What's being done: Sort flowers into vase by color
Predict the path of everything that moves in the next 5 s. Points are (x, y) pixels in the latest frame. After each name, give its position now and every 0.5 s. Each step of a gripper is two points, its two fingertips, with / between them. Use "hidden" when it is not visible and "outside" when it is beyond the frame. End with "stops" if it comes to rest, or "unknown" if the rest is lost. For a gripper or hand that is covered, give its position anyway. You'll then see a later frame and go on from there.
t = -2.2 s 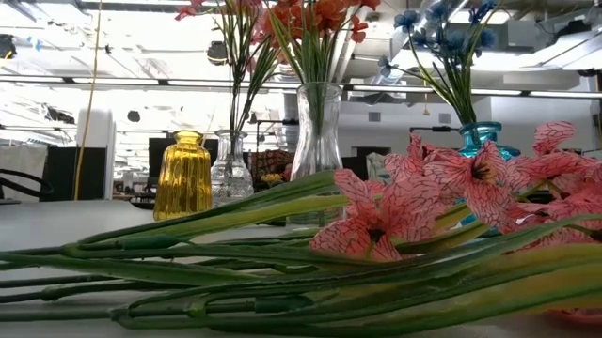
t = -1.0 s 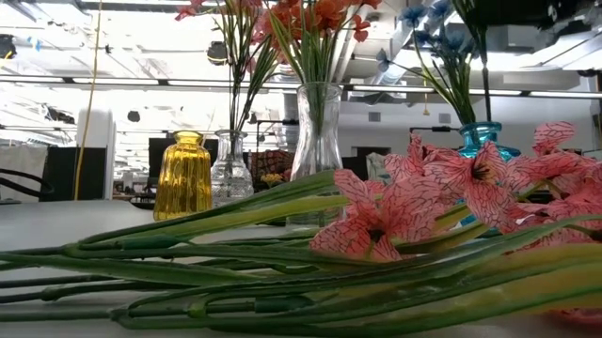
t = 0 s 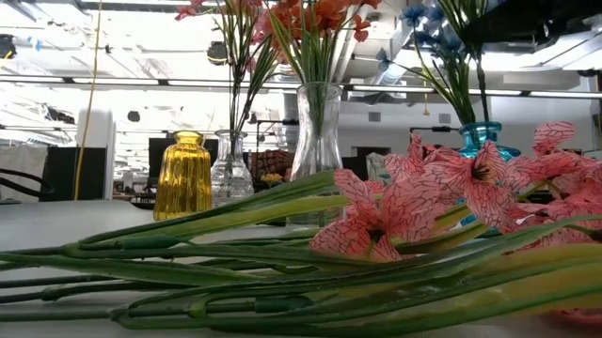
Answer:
blue flower bunch: (469, 36) (463, 70) (466, 73) stops
robot's left gripper: outside outside outside outside outside outside outside outside (250, 104)/(228, 54) (200, 262)/(147, 274) (218, 281)/(203, 290)
robot's right gripper: (461, 34)/(462, 37) (466, 23)/(468, 33) (494, 3)/(486, 18) outside outside outside outside outside outside stops

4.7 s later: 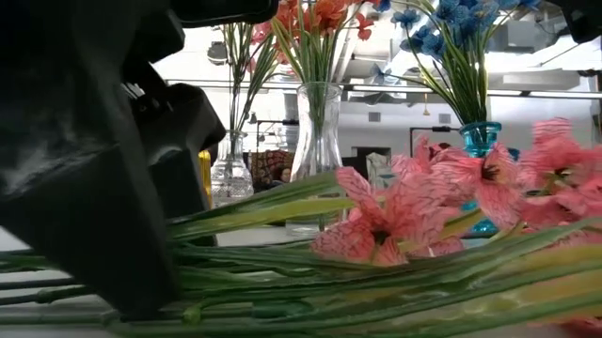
pink flower bunch: (378, 244) (378, 210) (386, 127) hidden (150, 23) (168, 25) (197, 27) (220, 35) (229, 50) (231, 65) (229, 75)
robot's left gripper: (210, 281)/(166, 302) (209, 274)/(207, 274) (258, 36)/(258, 35) outside outside outside outside outside (233, 35)/(234, 32) (235, 52)/(240, 44) (225, 84)/(232, 76)
robot's right gripper: outside outside outside outside outside outside outside/(491, 20) outside/(486, 24) stops

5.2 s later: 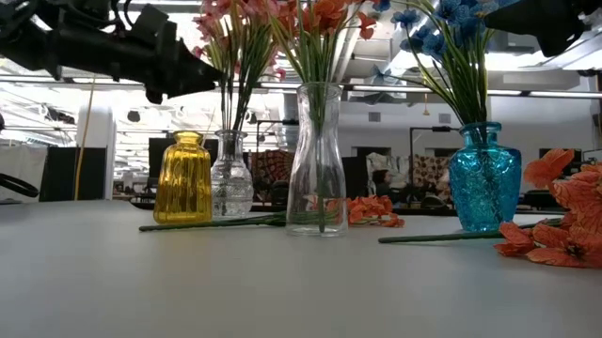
robot's left gripper: (215, 84)/(222, 75) (196, 82)/(197, 71) (185, 67)/(181, 54) (196, 31)/(190, 13) (242, 32)/(243, 17) (259, 117)/(262, 119) (267, 165)/(269, 173) (270, 169)/(266, 177) (262, 174)/(255, 182) (253, 199)/(252, 212) (209, 207)/(219, 219)

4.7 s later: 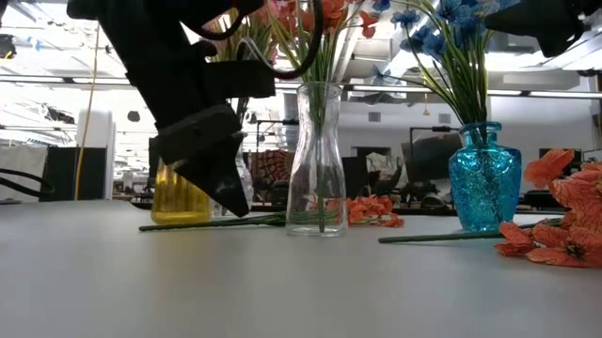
orange flower bunch: (299, 216) (299, 216) (308, 217) (320, 218) (235, 220) (187, 222) (178, 223) (174, 223) (199, 223) (213, 222) (214, 217)
robot's left gripper: (239, 199)/(244, 211) (206, 209)/(215, 221) (196, 232)/(202, 240) (194, 236)/(194, 237) (66, 241)/(65, 241) outside outside outside (94, 240)/(76, 241) (167, 238)/(166, 240) (157, 242)/(157, 243)

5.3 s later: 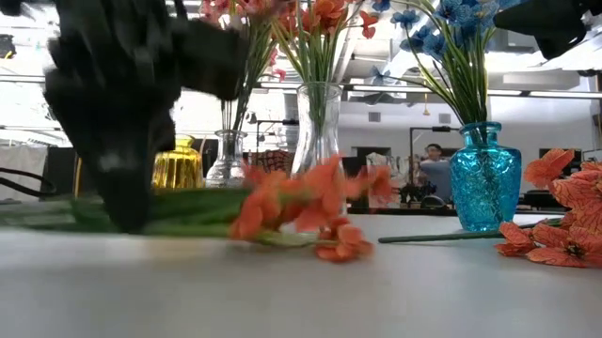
orange flower bunch: (216, 210) hidden hidden hidden (341, 39) (333, 47) (331, 50) (330, 54) (329, 61) (328, 68) (328, 69)
robot's left gripper: (136, 223)/(135, 223) outside outside outside outside outside outside outside outside outside outside
robot's right gripper: outside/(496, 23) outside/(496, 22) outside/(496, 22) outside/(496, 23) outside/(496, 24) outside/(496, 25) outside/(496, 25) outside/(496, 23) outside/(496, 20) outside outside

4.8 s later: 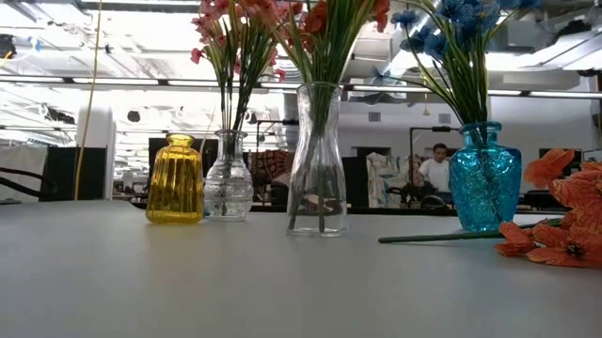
orange flower bunch: (566, 214) (566, 214) (566, 214) (563, 212) (561, 211) (562, 212) (562, 213) (569, 213) (561, 154) (540, 49) (531, 23)
blue flower bunch: (517, 230) (517, 230) (517, 230) (519, 228) (520, 227) (522, 228) (523, 228) (527, 229) (532, 231) (529, 227) (517, 219)

